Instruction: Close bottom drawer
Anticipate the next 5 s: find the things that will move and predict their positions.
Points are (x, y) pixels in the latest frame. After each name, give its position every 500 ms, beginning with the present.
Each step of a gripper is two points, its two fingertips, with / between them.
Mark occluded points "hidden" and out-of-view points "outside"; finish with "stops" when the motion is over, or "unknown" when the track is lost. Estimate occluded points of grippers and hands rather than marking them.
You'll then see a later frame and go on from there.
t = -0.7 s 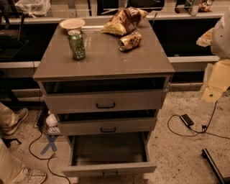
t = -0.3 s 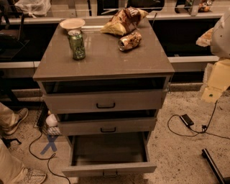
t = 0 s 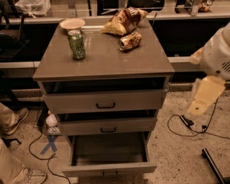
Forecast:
robot gripper with yellow fingers: (189, 119)/(185, 110) (142, 143)/(139, 136) (123, 156)/(121, 151) (118, 165)/(117, 160) (114, 174)/(113, 169) (111, 181)/(110, 177) (113, 183)/(112, 181) (119, 183)/(118, 182) (129, 183)/(127, 183) (126, 183)/(125, 181) (124, 180)/(123, 176)

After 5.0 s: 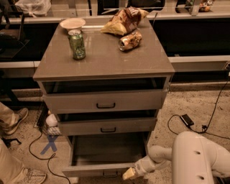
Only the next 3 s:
gray drawer with black handle: (109, 155) (109, 150) (109, 148) (109, 148) (108, 146) (108, 144) (108, 142)
robot gripper with yellow fingers: (124, 180)/(123, 176) (126, 178)/(125, 174) (127, 177)/(126, 174) (127, 174)/(126, 171) (126, 168)/(125, 164) (124, 159)/(124, 155) (123, 149)/(122, 146)

